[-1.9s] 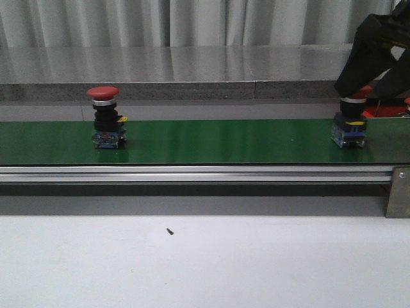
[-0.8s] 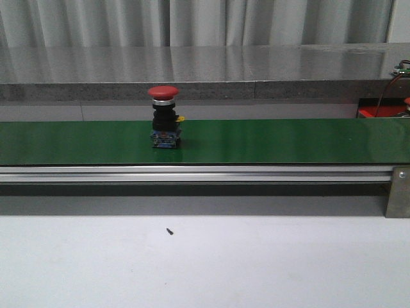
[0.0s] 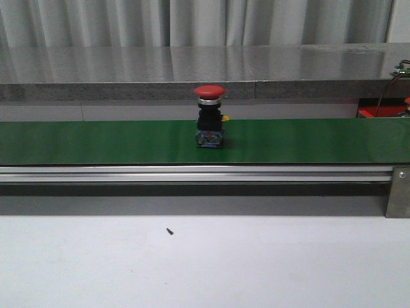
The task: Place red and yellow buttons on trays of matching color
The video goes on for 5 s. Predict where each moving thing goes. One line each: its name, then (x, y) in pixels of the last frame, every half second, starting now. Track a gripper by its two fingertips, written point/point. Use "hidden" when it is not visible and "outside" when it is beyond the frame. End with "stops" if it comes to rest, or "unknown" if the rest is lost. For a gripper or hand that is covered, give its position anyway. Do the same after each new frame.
red push button: (210, 117) (236, 117) (261, 117) (290, 116) (319, 116) (348, 116) (360, 113) (372, 70) hidden hidden hidden
robot's right gripper: outside outside outside outside (398, 69)/outside (366, 98)/(394, 96) (368, 119)/(384, 117) (362, 83)/(375, 81) outside outside outside

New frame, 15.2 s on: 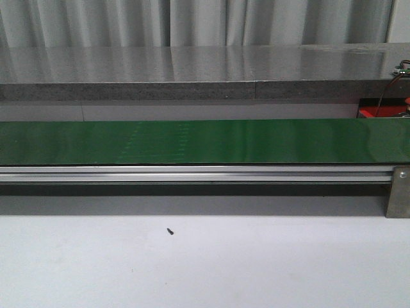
yellow push button: hidden hidden hidden hidden hidden (8, 117) (29, 117) (51, 117) (75, 117) (100, 117) (127, 116)

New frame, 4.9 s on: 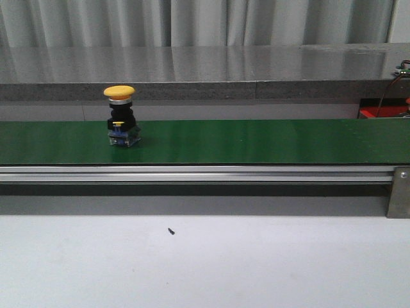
yellow push button: (122, 116) (147, 116) (168, 116) (193, 116) (217, 116) (243, 116) (270, 115) (295, 115) (321, 114) (347, 114) (373, 113)
yellow push button: hidden hidden hidden hidden hidden hidden (1, 119) (16, 119) (38, 119) (62, 118) (88, 118)
robot's right gripper: outside outside outside outside outside outside outside outside outside (374, 93)/outside (365, 107)/(393, 109)

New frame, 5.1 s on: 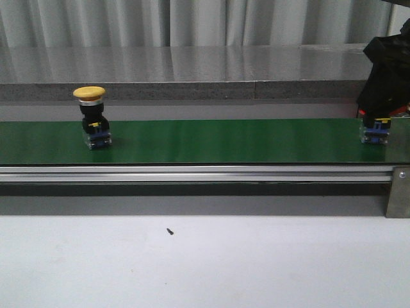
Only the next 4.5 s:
yellow push button: (94, 118) (119, 118) (144, 118) (170, 118) (195, 118) (220, 117) (247, 117) (275, 113) (306, 104) (337, 95)
robot's right gripper: (368, 110)/(389, 111) (399, 80)/outside outside outside outside outside (371, 71)/(395, 67) (306, 106)/(325, 100) (295, 106)/(312, 104) (330, 81)/(346, 80)

